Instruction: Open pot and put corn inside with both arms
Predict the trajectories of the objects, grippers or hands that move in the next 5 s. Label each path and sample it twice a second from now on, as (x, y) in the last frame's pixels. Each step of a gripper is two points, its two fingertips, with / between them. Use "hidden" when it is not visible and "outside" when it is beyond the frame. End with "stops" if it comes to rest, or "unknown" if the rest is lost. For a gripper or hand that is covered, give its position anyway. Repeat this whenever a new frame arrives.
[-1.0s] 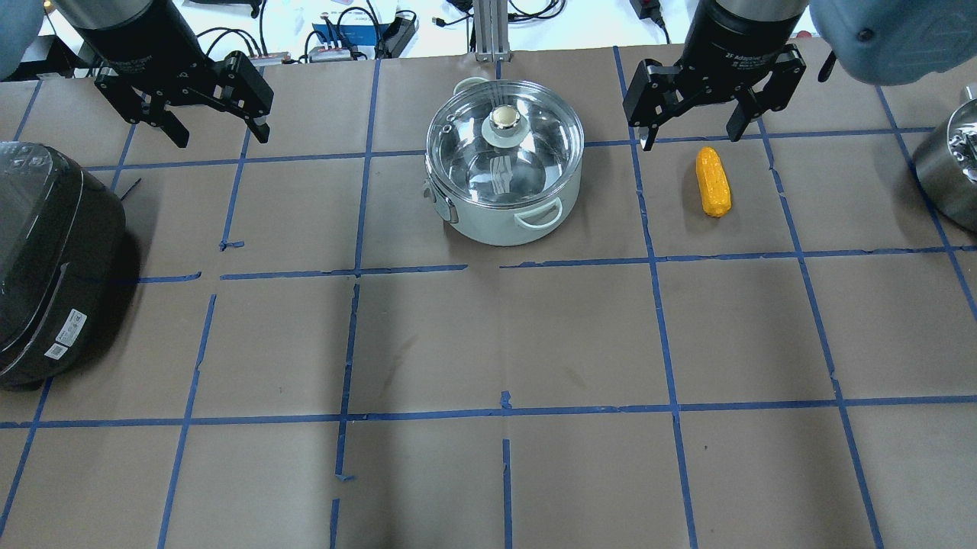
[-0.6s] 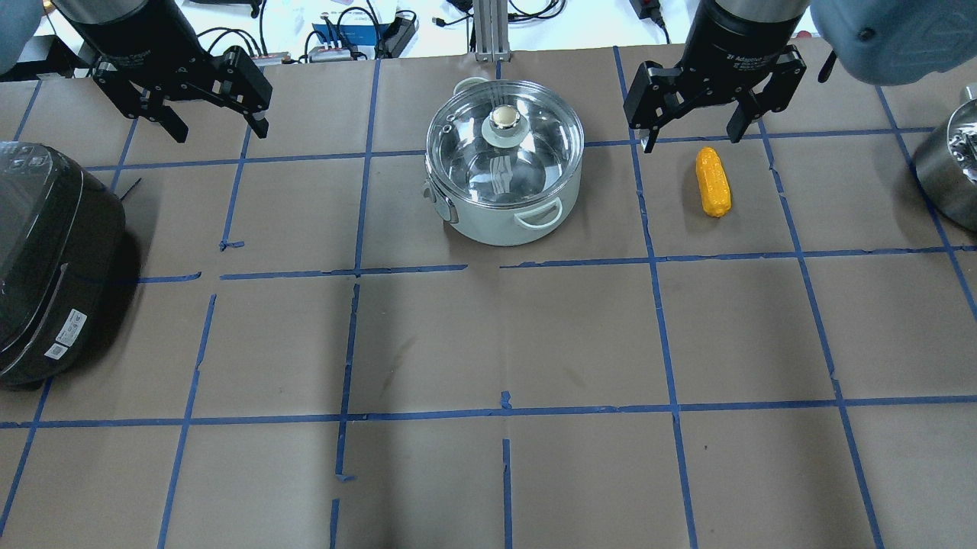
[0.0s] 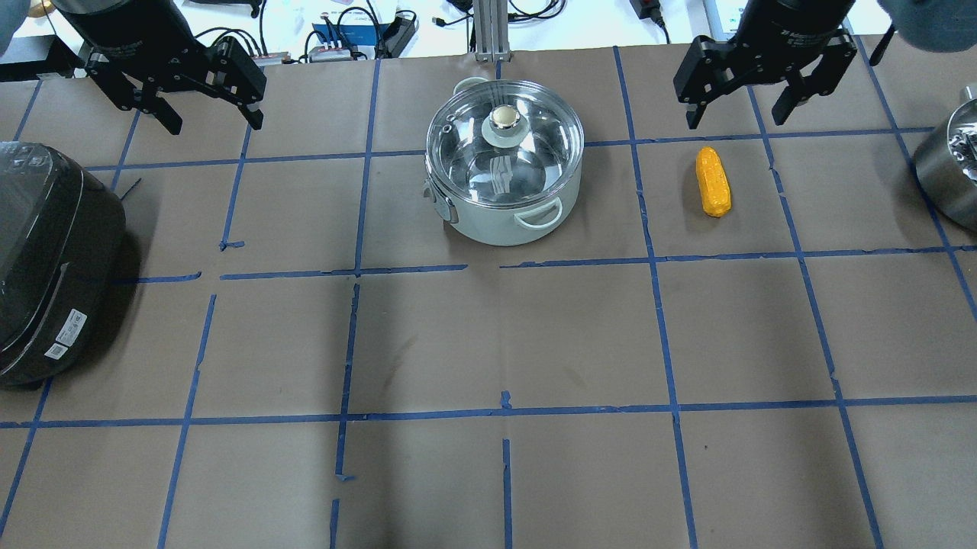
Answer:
glass pot lid: (505, 142) (505, 142) (505, 142) (505, 142) (505, 135) (488, 125) (374, 128) (278, 136) (290, 180) (295, 191) (296, 195)
yellow corn cob: (713, 181) (713, 181) (713, 181) (715, 181) (727, 166) (725, 142) (615, 141) (519, 144) (507, 169) stops
robot's left gripper: (187, 128)/(261, 123) (332, 85)/(396, 83) (436, 103)/(495, 100) (473, 119)/(531, 112) (489, 125)/(527, 119) (481, 103)/(514, 98) (349, 73)/(383, 67) (255, 123)/(285, 117) (271, 168)/(298, 163) (275, 178)/(302, 173) (251, 160)/(302, 151)
robot's right gripper: (695, 123)/(773, 120) (717, 126)/(779, 122) (692, 169)/(742, 165) (691, 186)/(731, 184) (704, 174)/(726, 173) (714, 139)/(738, 138) (602, 113)/(628, 112) (503, 145)/(527, 144) (492, 170)/(520, 168) (484, 155)/(534, 150) (523, 123)/(589, 117)

